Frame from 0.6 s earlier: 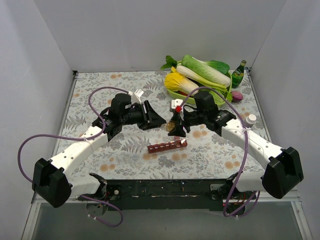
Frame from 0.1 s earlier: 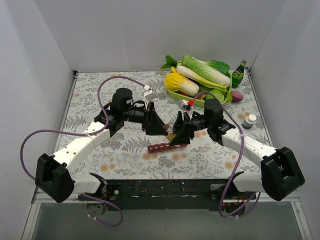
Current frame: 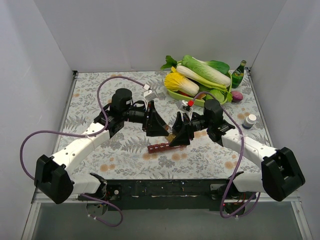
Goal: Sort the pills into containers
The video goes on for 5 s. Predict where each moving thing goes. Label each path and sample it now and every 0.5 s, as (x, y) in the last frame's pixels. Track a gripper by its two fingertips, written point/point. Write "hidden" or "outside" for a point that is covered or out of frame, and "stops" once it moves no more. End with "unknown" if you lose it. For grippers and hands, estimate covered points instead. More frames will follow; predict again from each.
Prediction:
small clear bottle of yellow pills: (170, 134) (170, 134) (170, 135) (171, 134) (172, 132) (167, 117) (169, 111) (173, 106) (175, 104) stops
robot's left gripper: (167, 126)/(169, 134) (159, 119)/(165, 128) (164, 127)/(170, 132) (167, 131)/(170, 133) (166, 125)/(170, 127) (162, 109)/(167, 110) (169, 100)/(174, 101) (167, 99)/(180, 103) (151, 122)/(159, 137) (159, 142)/(162, 157) (160, 144)/(162, 153)
robot's right gripper: (169, 145)/(166, 137) (170, 146)/(167, 139) (169, 146)/(167, 138) (169, 145)/(167, 137) (171, 142)/(170, 129) (188, 124)/(197, 111) (195, 122)/(205, 111) (195, 124)/(203, 112) (186, 135)/(187, 126) (184, 136)/(186, 129) (181, 131)/(185, 126)

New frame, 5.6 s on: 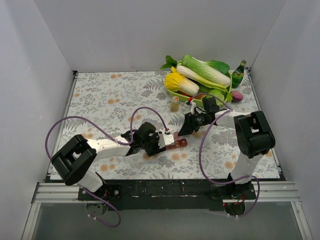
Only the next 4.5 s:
robot's left gripper: (159, 145)/(160, 151) (160, 145)/(161, 151) (163, 144)/(164, 149) (162, 143)/(164, 149) (163, 143)/(164, 149) (163, 143)/(164, 149) (163, 143)/(164, 149) (162, 143)/(164, 149) (155, 132)/(163, 145) (137, 103)/(151, 113)
robot's right gripper: (178, 134)/(181, 133) (175, 136)/(177, 135) (175, 138)/(177, 136) (178, 140)/(179, 139) (180, 135)/(180, 135) (179, 142)/(179, 142) (181, 139)/(181, 139) (182, 139)/(182, 139) (193, 121)/(196, 115) (220, 98)/(239, 86)

